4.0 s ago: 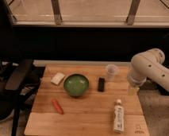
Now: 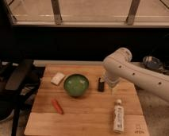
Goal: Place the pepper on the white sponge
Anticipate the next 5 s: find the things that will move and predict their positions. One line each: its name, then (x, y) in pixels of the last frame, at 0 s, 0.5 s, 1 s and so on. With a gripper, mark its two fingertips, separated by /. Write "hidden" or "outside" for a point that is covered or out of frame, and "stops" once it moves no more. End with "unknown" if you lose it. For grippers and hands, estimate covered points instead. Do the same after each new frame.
robot's right gripper: (113, 94)/(102, 81) (111, 95)/(96, 85) (106, 94)/(93, 84) (103, 94)/(90, 85) (95, 98)/(80, 95) (86, 103)/(69, 101) (79, 109)/(62, 106) (71, 107)/(54, 106) (67, 107)/(52, 107) (67, 107)/(50, 106) (67, 103)/(48, 103)

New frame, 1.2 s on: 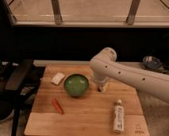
robot's right gripper: (104, 93)/(91, 84) (102, 96)/(87, 90) (92, 99)/(76, 98) (82, 106)/(65, 103) (77, 108)/(60, 106) (69, 107)/(52, 106) (66, 107)/(51, 107) (68, 106)/(48, 105) (66, 102)/(47, 102) (67, 104)/(48, 105) (66, 104)/(48, 104)

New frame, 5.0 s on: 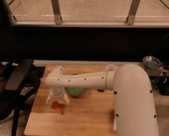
red pepper: (57, 106) (57, 106) (56, 105) (56, 105) (56, 104) (55, 103) (55, 103) (54, 102) (54, 102) (53, 101) (53, 101)
robot's right gripper: (66, 104)/(48, 104) (65, 105)/(47, 106) (66, 106)/(48, 107) (64, 105)/(51, 106) (64, 105)/(51, 105) (61, 105)/(53, 105) (60, 105)/(54, 105) (60, 103)/(54, 103) (59, 102)/(53, 103) (61, 102)/(50, 103) (55, 99)/(53, 99)

